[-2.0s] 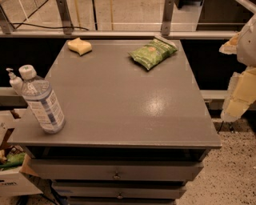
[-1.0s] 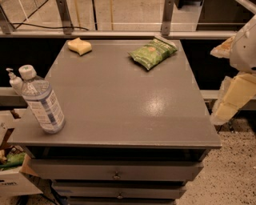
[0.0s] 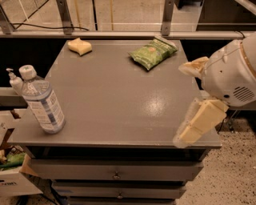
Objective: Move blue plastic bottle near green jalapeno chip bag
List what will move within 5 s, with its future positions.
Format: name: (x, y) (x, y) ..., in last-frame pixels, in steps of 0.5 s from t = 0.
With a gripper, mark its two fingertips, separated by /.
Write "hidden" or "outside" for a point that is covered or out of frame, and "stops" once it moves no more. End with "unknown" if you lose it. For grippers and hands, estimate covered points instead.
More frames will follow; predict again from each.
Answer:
clear plastic bottle with blue label: (42, 102) (42, 102) (42, 102) (42, 102) (42, 102) (42, 102) (42, 102) (42, 102) (42, 102) (29, 105) (17, 109)
robot gripper with yellow fingers: (177, 144)/(180, 68) (165, 161)/(167, 71) (152, 166)/(154, 67) (145, 166)/(149, 69) (125, 168)/(133, 77) (97, 164)/(111, 82) (68, 157)/(88, 84) (48, 154)/(73, 84) (30, 153)/(60, 87) (11, 146)/(43, 91) (4, 129)/(25, 99)

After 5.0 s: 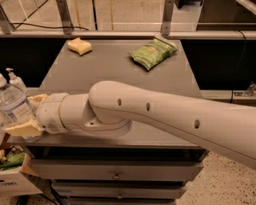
clear plastic bottle with blue label: (17, 109) (21, 106) (27, 98) (39, 88) (59, 81) (81, 75) (109, 71) (132, 60) (151, 52) (153, 51) (161, 49)
robot gripper with yellow fingers: (4, 129)/(25, 99) (9, 124)/(28, 96) (16, 115)/(34, 89) (28, 104)/(46, 80) (48, 97)/(66, 74) (71, 90)/(89, 69) (98, 84)/(117, 67) (119, 74)/(140, 58) (136, 65)/(159, 50) (138, 64)/(160, 49) (147, 61)/(168, 47)

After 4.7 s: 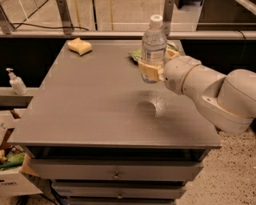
clear plastic bottle with blue label: (154, 51) (164, 48) (174, 46) (172, 42) (167, 41) (164, 43) (165, 45) stops
robot gripper with yellow fingers: (139, 63)/(161, 49) (151, 60)/(172, 47) (161, 56)/(180, 45) (159, 51)/(178, 41) (154, 49)/(173, 41) (151, 50)/(170, 42) (152, 51)/(171, 44) (154, 52)/(172, 44) (154, 52)/(173, 44) (152, 54)/(174, 45) (149, 56)/(179, 45)

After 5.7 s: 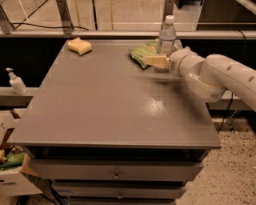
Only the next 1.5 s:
robot gripper with yellow fingers: (144, 60)/(185, 45) (154, 59)/(196, 42) (159, 60)/(201, 39) (162, 61)/(203, 38)

